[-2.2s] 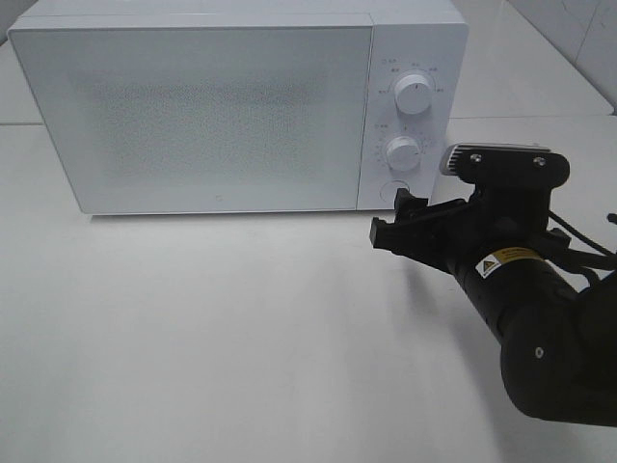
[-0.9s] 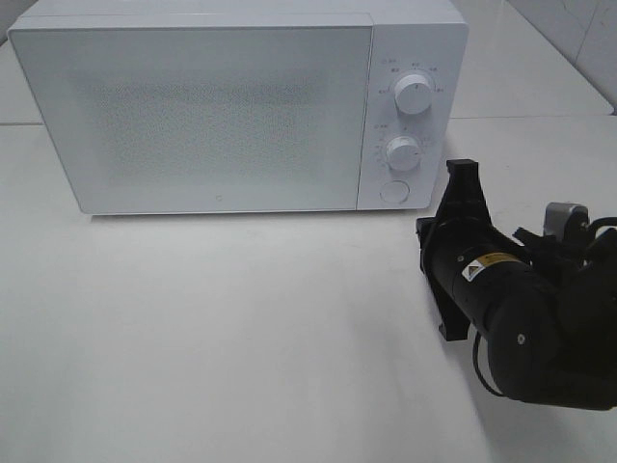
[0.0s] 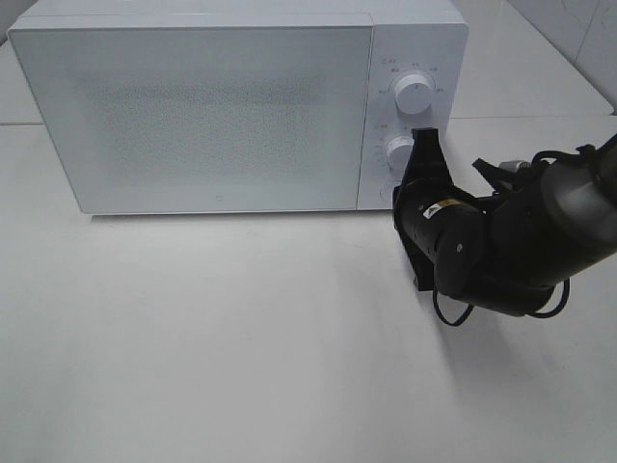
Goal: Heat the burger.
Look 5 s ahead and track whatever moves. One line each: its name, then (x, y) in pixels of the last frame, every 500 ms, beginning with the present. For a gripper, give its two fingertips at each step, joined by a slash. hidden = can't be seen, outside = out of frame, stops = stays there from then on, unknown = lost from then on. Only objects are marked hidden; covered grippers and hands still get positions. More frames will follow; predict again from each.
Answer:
white microwave door: (204, 118) (204, 118) (204, 118) (204, 119) (184, 155) (150, 194) (135, 205) stops
right gripper: (398, 192)/(398, 200) (394, 189)/(394, 196) (392, 188)/(392, 195) (391, 188)/(391, 194) (391, 187)/(391, 194) (391, 187)/(391, 194) (391, 185)/(391, 193) (401, 199)/(402, 206) (385, 210)/(388, 217) (367, 242)/(374, 249) (388, 266)/(396, 274)

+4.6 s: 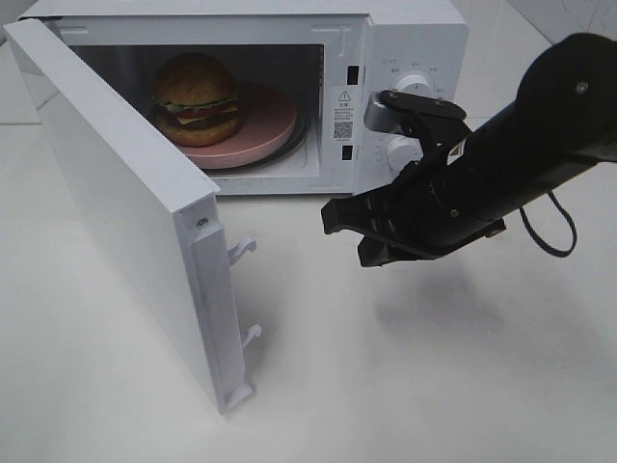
right gripper: (364, 249)/(371, 257) (393, 271)/(402, 278) (415, 274)/(427, 284) (426, 251)/(444, 266) (395, 256)/(393, 286) (364, 201)/(367, 242) (318, 169)/(324, 207) (284, 163)/(288, 203) (255, 154)/(259, 194) (241, 143)/(245, 180) (234, 141)/(237, 176)

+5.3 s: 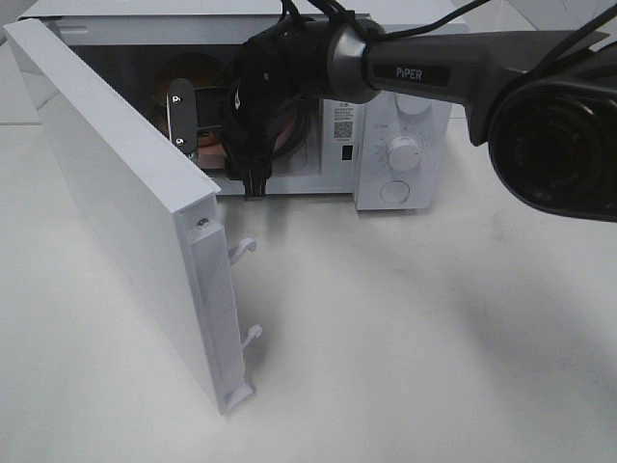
burger: (197, 99) (198, 97) (216, 90) (218, 95) (199, 98) (202, 106) (207, 114) (230, 127) (264, 144) (308, 162) (348, 185)
pink plate: (224, 125) (224, 123) (238, 116) (235, 123) (222, 129) (226, 138) (231, 147) (254, 161) (288, 179) (332, 203) (374, 231)
right gripper: (229, 140)/(231, 174) (224, 152)/(226, 166) (229, 144)/(230, 156) (235, 152)/(236, 165) (236, 160)/(237, 174) (251, 167)/(252, 180) (266, 175)/(267, 187) (298, 190)/(299, 202) (340, 210)/(341, 223) (390, 243)/(394, 258) (415, 295)/(423, 316)

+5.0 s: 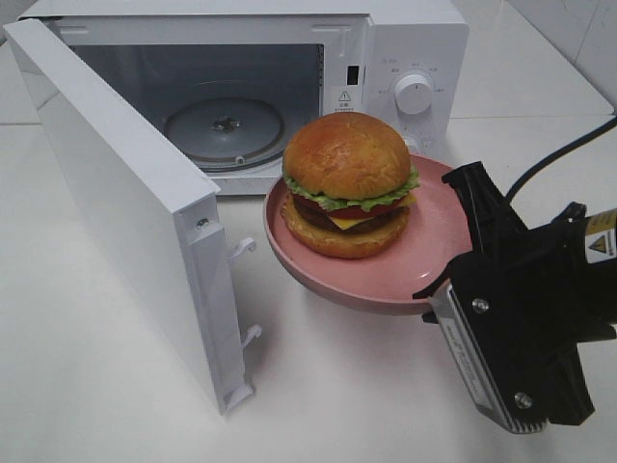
burger: (348, 185) (409, 187) (487, 177) (567, 174) hidden hidden hidden hidden hidden hidden hidden
pink plate: (374, 231) (432, 240) (503, 228) (569, 216) (611, 204) hidden hidden hidden hidden hidden hidden
right gripper: (415, 295)/(423, 316) (467, 303)/(475, 327) (529, 283)/(535, 304) (580, 258)/(584, 275) outside outside outside outside outside outside outside

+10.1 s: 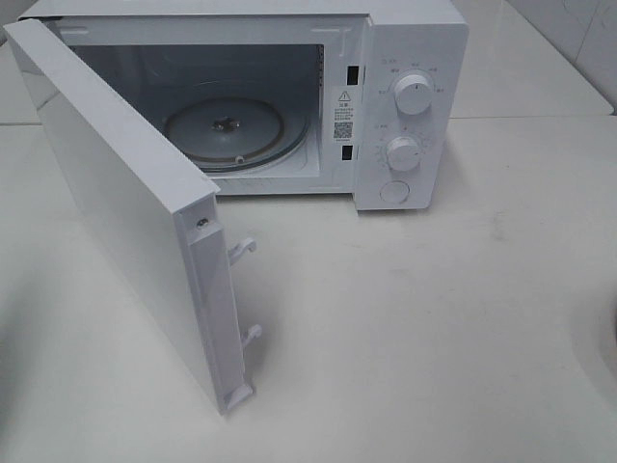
white microwave door: (135, 205) (136, 204) (146, 197) (197, 146) (203, 121) stops
left gripper: outside outside (85, 152)/(90, 160) (168, 138)/(174, 146) (223, 112)/(232, 117) (272, 107)/(281, 112) (297, 106)/(306, 111) (319, 106)/(328, 112) (317, 221)/(330, 230) (236, 272)/(250, 280) (114, 241)/(125, 245)

